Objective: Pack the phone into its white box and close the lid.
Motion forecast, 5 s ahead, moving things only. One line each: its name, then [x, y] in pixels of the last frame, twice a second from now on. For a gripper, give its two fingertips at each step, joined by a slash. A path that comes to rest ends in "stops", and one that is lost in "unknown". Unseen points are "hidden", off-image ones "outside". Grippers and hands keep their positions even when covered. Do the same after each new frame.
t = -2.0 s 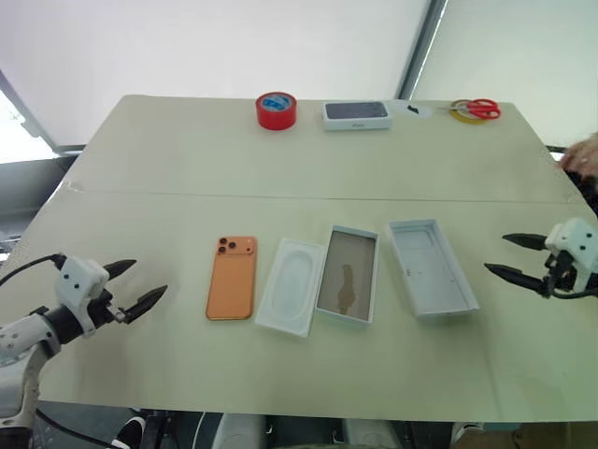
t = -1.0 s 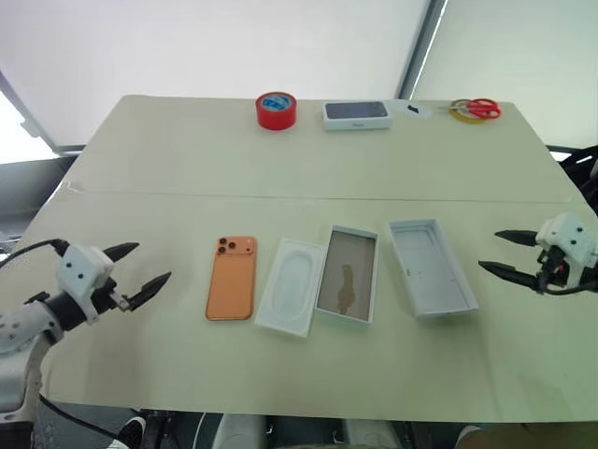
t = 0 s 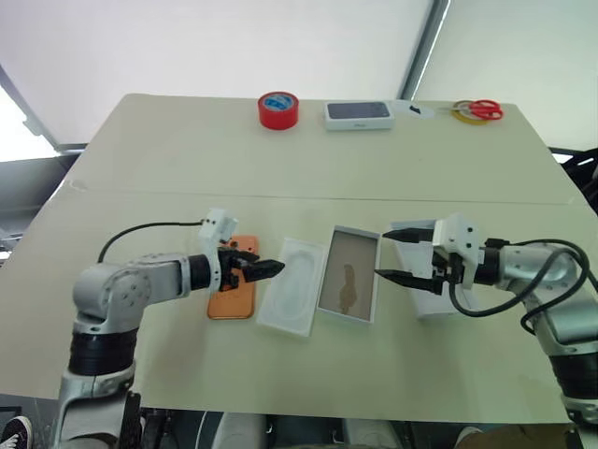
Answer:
white insert tray: [291, 287] [292, 287] [295, 287] [290, 266] [284, 245] [287, 226] [306, 215] [323, 232] [328, 238] [325, 237] [322, 237]
white box base with brown interior: [349, 275] [349, 275] [353, 276] [354, 273] [354, 271] [342, 257] [328, 243] [328, 243] [328, 243] [325, 241] [322, 241]
left gripper: [260, 257]/[285, 266] [299, 263]/[307, 261] [292, 268]/[300, 266] [282, 251]/[288, 249] [272, 235]/[276, 233] [273, 219]/[276, 217] [290, 210]/[292, 208] [307, 224]/[310, 223] [320, 223]/[326, 219] [268, 204]/[288, 212] [238, 215]/[258, 233]
right gripper: [381, 235]/[374, 270] [385, 235]/[377, 270] [387, 237]/[379, 272] [369, 264]/[364, 289] [351, 291]/[349, 307] [336, 290]/[332, 302] [329, 256]/[317, 295] [383, 231]/[374, 260] [374, 222]/[363, 251] [329, 220]/[327, 224] [316, 252]/[315, 255]

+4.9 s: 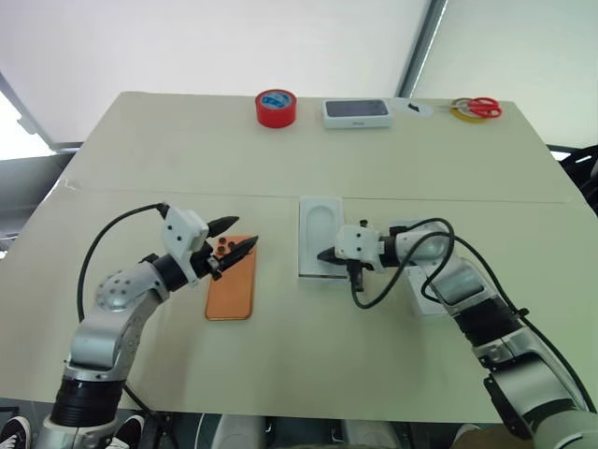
orange phone: [231, 278] [231, 278] [231, 278] [228, 279] [230, 278] [232, 276] [232, 271] [232, 267] [233, 259] [234, 249] [237, 241]
left gripper: [239, 217]/[259, 236] [235, 207]/[255, 224] [235, 205]/[255, 223] [206, 231]/[226, 239] [198, 275]/[208, 274] [215, 280]/[225, 275] [232, 278]/[244, 273] [238, 278]/[245, 275] [240, 270]/[245, 267] [242, 259]/[246, 256] [246, 252]/[249, 249]
right gripper: [318, 254]/[317, 257] [311, 241]/[310, 244] [313, 271]/[312, 274] [297, 234]/[297, 237] [263, 262]/[262, 265] [257, 273]/[256, 276] [256, 273]/[255, 276] [260, 266]/[259, 269] [273, 261]/[273, 269] [294, 269]/[295, 287] [312, 277]/[314, 302]

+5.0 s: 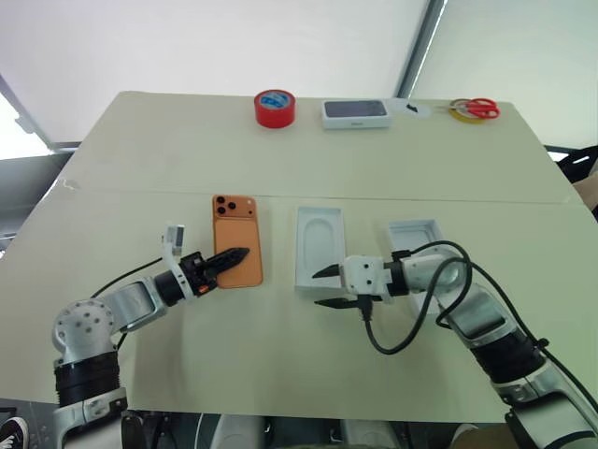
orange phone: [237, 241] [239, 238] [254, 211] [281, 225] [298, 239] [301, 243] [302, 243] [349, 255] [365, 266] stops
white insert tray: [321, 247] [311, 250] [300, 243] [302, 243] [302, 243] [302, 243] [303, 243] [349, 256] [365, 267] stops
white box base with brown interior: [321, 250] [311, 253] [300, 246] [302, 246] [302, 246] [302, 246] [303, 246] [349, 258] [365, 268] stops
white box lid with phone picture: [431, 268] [431, 268] [431, 268] [431, 268] [431, 268] [431, 268] [433, 268] [446, 273] [446, 273] [442, 271] [456, 273]
left gripper: [246, 252]/[249, 249] [249, 249]/[252, 246] [263, 224]/[267, 221] [288, 239]/[292, 237] [295, 240]/[304, 235] [257, 241]/[274, 243] [270, 238]/[275, 241] [321, 249]/[323, 252] [336, 257]/[338, 260] [318, 248]/[320, 250] [289, 242]/[295, 253]
right gripper: [312, 277]/[314, 302] [306, 287]/[306, 293] [292, 277]/[292, 286] [335, 225]/[329, 267] [335, 222]/[327, 262] [338, 224]/[332, 248] [335, 241]/[334, 247] [375, 258]/[374, 261] [392, 267]/[391, 269] [393, 245]/[392, 248] [411, 234]/[405, 248]

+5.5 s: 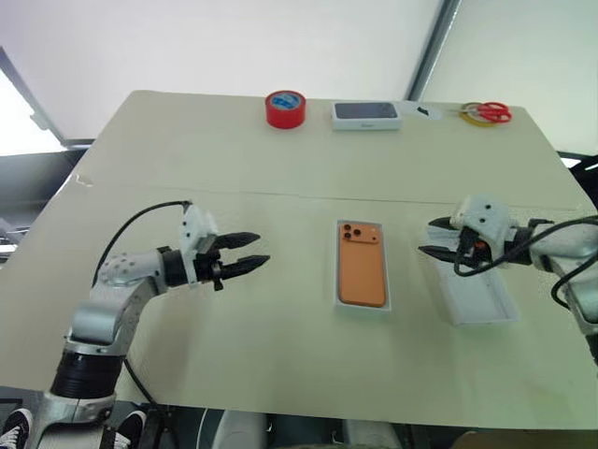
white box lid with phone picture: [471, 275] [467, 274] [462, 270] [452, 260] [382, 192] [310, 214] [309, 245] [333, 251] [349, 258] [361, 262] [367, 262]
left gripper: [261, 236]/[271, 256] [253, 239]/[261, 263] [252, 245]/[258, 269] [255, 251]/[260, 268] [266, 236]/[269, 241] [271, 223]/[273, 225] [278, 234]/[280, 236] [310, 236]/[312, 239] [306, 248]/[308, 250] [318, 254]/[320, 257] [327, 253]/[329, 256]
right gripper: [428, 223]/[418, 248] [426, 264]/[414, 273] [426, 275]/[417, 274] [421, 264]/[417, 268] [362, 201]/[358, 199] [300, 220]/[297, 217] [305, 239]/[301, 237] [347, 236]/[343, 233] [381, 235]/[377, 232] [392, 239]/[390, 240] [392, 245]/[392, 248]

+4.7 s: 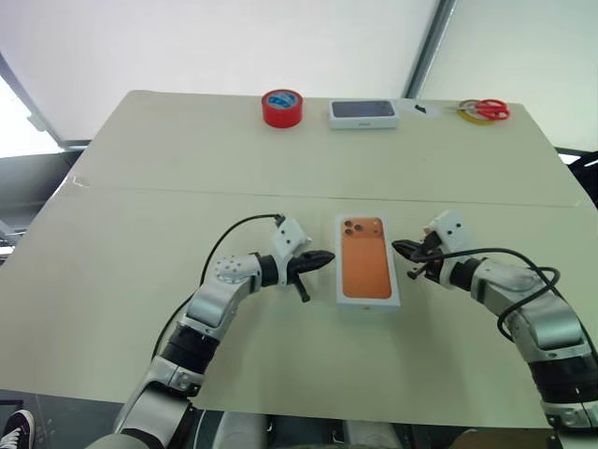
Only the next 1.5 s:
left gripper: [334, 254]/[335, 256] [322, 253]/[324, 255] [350, 229]/[352, 232] [296, 205]/[320, 232]
right gripper: [392, 242]/[392, 245] [392, 247]/[392, 250] [369, 267]/[368, 269] [381, 231]/[363, 267]

